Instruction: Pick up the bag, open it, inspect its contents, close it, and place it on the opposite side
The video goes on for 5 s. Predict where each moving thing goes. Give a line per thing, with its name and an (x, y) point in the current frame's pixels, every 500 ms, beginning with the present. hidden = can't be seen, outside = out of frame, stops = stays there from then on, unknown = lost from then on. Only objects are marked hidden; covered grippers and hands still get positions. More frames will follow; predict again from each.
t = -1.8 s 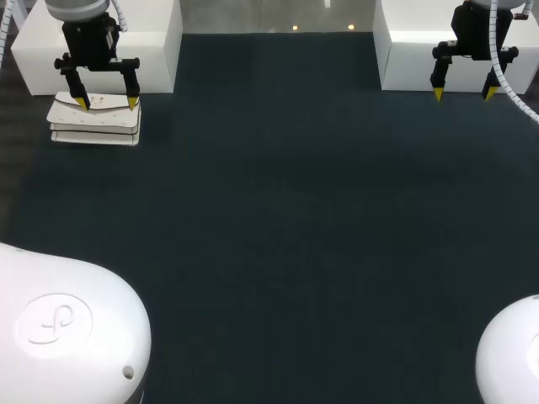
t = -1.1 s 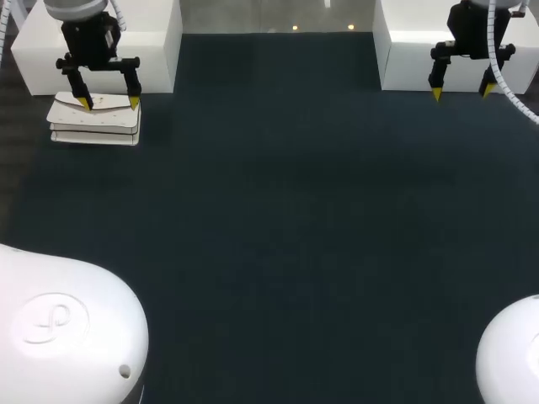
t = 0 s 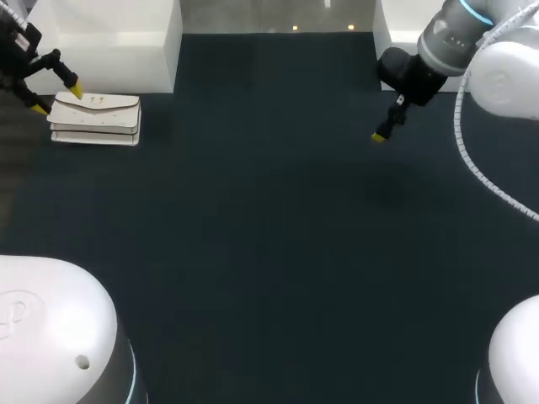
robot's left gripper: (61, 100) (55, 100) (59, 98) (49, 92) (45, 95) (36, 103) (42, 103) (46, 99) (65, 91) (78, 83) (54, 78)
robot's right gripper: (387, 121) (375, 128) (362, 133) (344, 134) stops

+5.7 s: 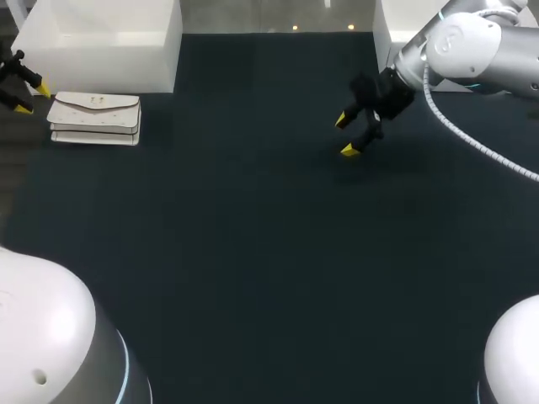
white handbag: (94, 119) (94, 119) (94, 119) (94, 119) (94, 119) (99, 119) (110, 125) (122, 132) (129, 136) (129, 136) (135, 140)
robot's left gripper: (35, 100) (35, 104) (36, 106) (46, 105) (52, 106) (57, 109) (66, 108) (85, 122) (88, 122) (88, 122) (92, 128)

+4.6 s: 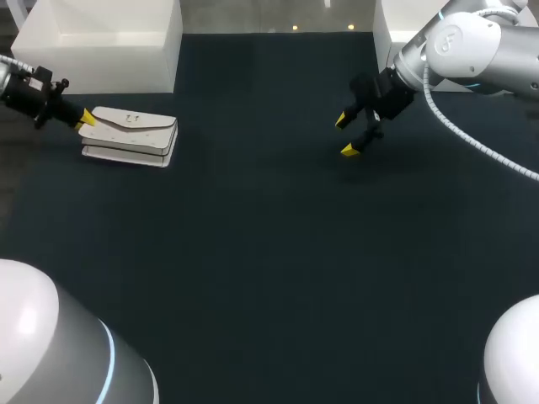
white handbag: (129, 136) (136, 141) (163, 153) (190, 154) (212, 151) (230, 145) (237, 145) (239, 146) (239, 146) (239, 146) (249, 148)
robot's left gripper: (88, 122) (95, 130) (122, 144) (149, 147) (173, 144) (192, 143) (199, 141) (193, 138) (189, 139) (195, 138) (205, 138)

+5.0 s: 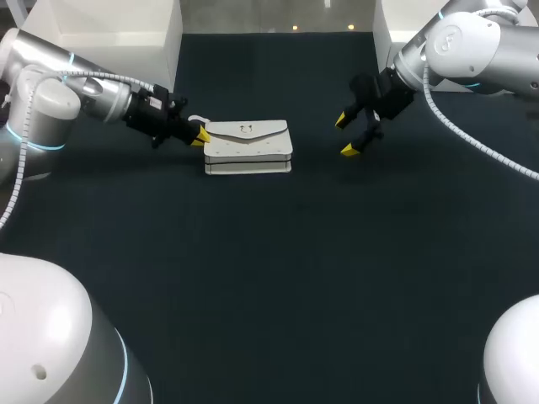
white handbag: (248, 147) (262, 149) (272, 149) stops
robot's left gripper: (204, 138) (222, 136) (229, 137) (214, 131) (195, 120) (192, 110) (194, 107) (199, 101) (202, 100) (210, 102) (221, 110)
robot's right gripper: (345, 136) (345, 136) (345, 136) (345, 135) (332, 120) (321, 130) (315, 135) (304, 145) (304, 154) (306, 152) (307, 149)

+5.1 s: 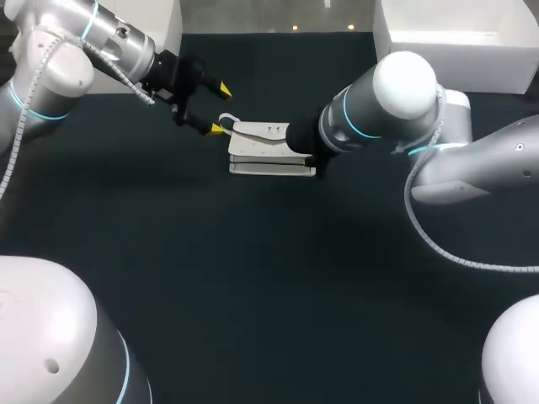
robot's left gripper: (222, 110) (220, 112) (220, 113) (222, 114) (230, 117) (237, 123) (246, 128) (247, 126) (250, 131) (253, 128) (252, 111)

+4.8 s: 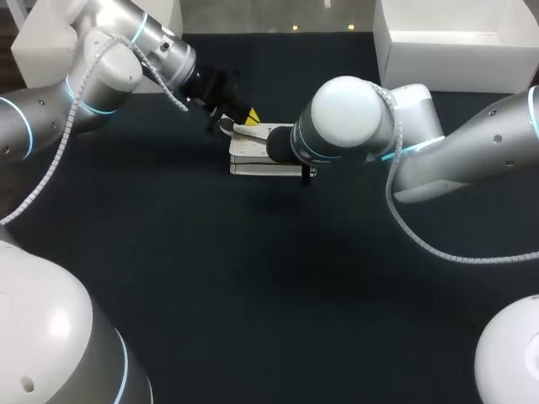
robot's left gripper: (254, 119) (253, 105) (249, 117) (251, 128) (252, 130) (255, 132) (258, 129) (258, 120) (257, 106) (256, 106) (261, 115)

